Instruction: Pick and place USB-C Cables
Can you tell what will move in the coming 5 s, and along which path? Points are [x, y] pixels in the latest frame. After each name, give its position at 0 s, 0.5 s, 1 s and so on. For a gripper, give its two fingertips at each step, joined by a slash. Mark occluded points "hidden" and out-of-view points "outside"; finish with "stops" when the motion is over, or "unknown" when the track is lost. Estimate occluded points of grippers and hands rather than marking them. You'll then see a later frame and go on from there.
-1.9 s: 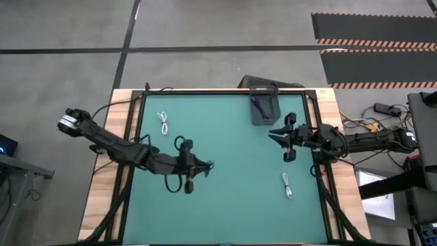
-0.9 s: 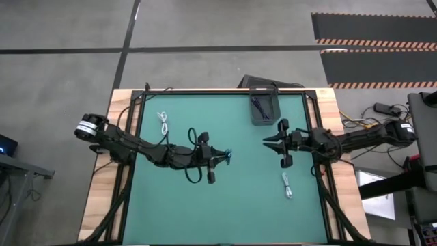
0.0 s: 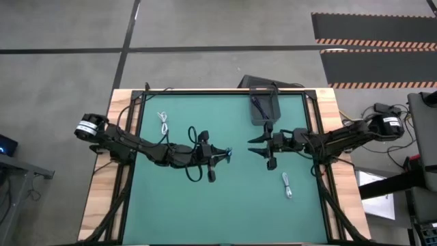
blue coiled cable: [229, 155] [229, 154] [229, 154] [229, 154] [229, 154] [230, 150] [232, 142] [235, 134] [245, 115] [260, 105] [264, 102]
robot's left gripper: [231, 153]/[231, 153] [231, 152]/[231, 153] [231, 152]/[231, 153] [231, 152]/[231, 153] [231, 152]/[231, 152] [231, 149]/[232, 156] [223, 147]/[225, 157] [213, 143]/[215, 153] [207, 136]/[210, 146] [198, 131]/[201, 141] [195, 130]/[198, 140]
robot's right gripper: [248, 148]/[247, 143] [235, 156]/[234, 148] [227, 159]/[226, 151] [226, 156]/[225, 152] [226, 154]/[226, 154] [226, 154]/[226, 154] [228, 152]/[228, 152] [235, 140]/[235, 140] [248, 123]/[248, 123] [260, 107]/[261, 107] [265, 101]/[266, 101]

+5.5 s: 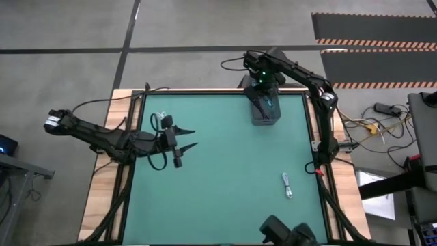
robot's right gripper: [262, 97]/[262, 97] [264, 98]/[264, 98] [265, 98]/[265, 97] [265, 100]/[266, 99] [264, 100]/[265, 100] [264, 102]/[264, 102] [262, 103]/[263, 103] [262, 106]/[262, 106] stops

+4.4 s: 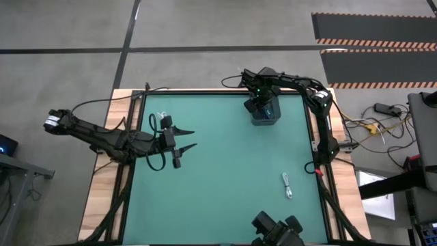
white coiled cable: [287, 186] [287, 186] [287, 186] [287, 186] [287, 186] [287, 186] [287, 186] [287, 186] [287, 186] [287, 186] [279, 181]
robot's right gripper: [261, 106]/[261, 106] [260, 107]/[262, 105] [260, 101]/[263, 99] [250, 108]/[254, 106] [246, 143]/[250, 140] [259, 169]/[262, 165] [277, 182]/[281, 179] [285, 187]/[289, 185] [285, 188]/[289, 186] [285, 187]/[286, 187] [280, 187]/[281, 186]

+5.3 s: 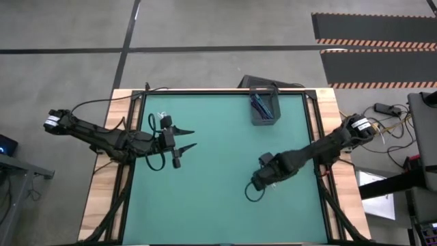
white coiled cable: [270, 175] [258, 154] [254, 130] [261, 110] [266, 103] stops
robot's left gripper: [194, 132]/[197, 142] [194, 132]/[197, 142] [194, 132]/[197, 142] [194, 132]/[197, 142] [194, 132]/[197, 142] [194, 132]/[197, 142] [194, 132]/[197, 142] [194, 132]/[197, 142] [194, 132]/[197, 142] [193, 128]/[196, 138] [189, 124]/[194, 131]
robot's right gripper: [267, 180]/[268, 179] [250, 160]/[251, 160] [245, 132]/[246, 132] [253, 110]/[254, 109] [263, 101]/[264, 101] [264, 101]/[266, 100] [265, 104]/[266, 104] [265, 106]/[266, 104] [263, 105]/[266, 103] [255, 103]/[258, 100] [240, 115]/[242, 112]

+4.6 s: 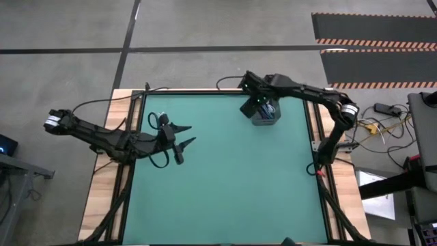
white coiled cable: [163, 123] [163, 123] hidden hidden hidden hidden hidden hidden [200, 119] [221, 128] [227, 132]
robot's left gripper: [192, 127]/[196, 136] [189, 123]/[194, 130] [178, 122]/[185, 125] [169, 125]/[176, 127] [165, 122]/[172, 124] [166, 123]/[171, 124] [168, 124]/[169, 124] [175, 122]/[175, 122] [202, 122]/[203, 122] [220, 135]/[220, 135] [226, 138]/[226, 138]
robot's right gripper: [251, 104]/[254, 101] [239, 118]/[241, 114] [241, 122]/[243, 119] [242, 123]/[244, 120] [243, 123]/[244, 121] [243, 124]/[244, 122] [243, 124]/[244, 122] [240, 129]/[241, 126] [240, 135]/[240, 132] [239, 140]/[239, 137] [237, 141]/[237, 133]

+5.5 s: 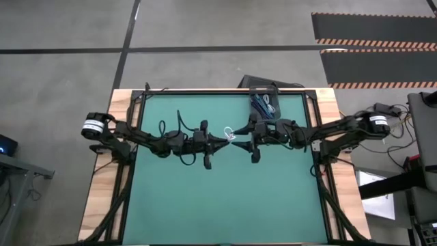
white coiled cable: [229, 134] [229, 134] [230, 134] [230, 135] [230, 134] [230, 132] [231, 122] [243, 109] [257, 102] [261, 104] [261, 106]
robot's left gripper: [229, 141]/[229, 141] [229, 141]/[229, 141] [229, 140]/[229, 141] [228, 141]/[228, 141] [228, 138]/[229, 144] [221, 138]/[221, 145] [219, 139]/[219, 146] [209, 135]/[210, 142] stops
robot's right gripper: [232, 141]/[232, 134] [230, 143]/[229, 135] [225, 142]/[224, 137] [225, 140]/[224, 138] [224, 140]/[224, 139] [226, 137]/[226, 136] [227, 129]/[227, 128] [242, 112]/[242, 111] [256, 104]/[256, 103] [260, 107]/[261, 106] [261, 110]/[261, 110]

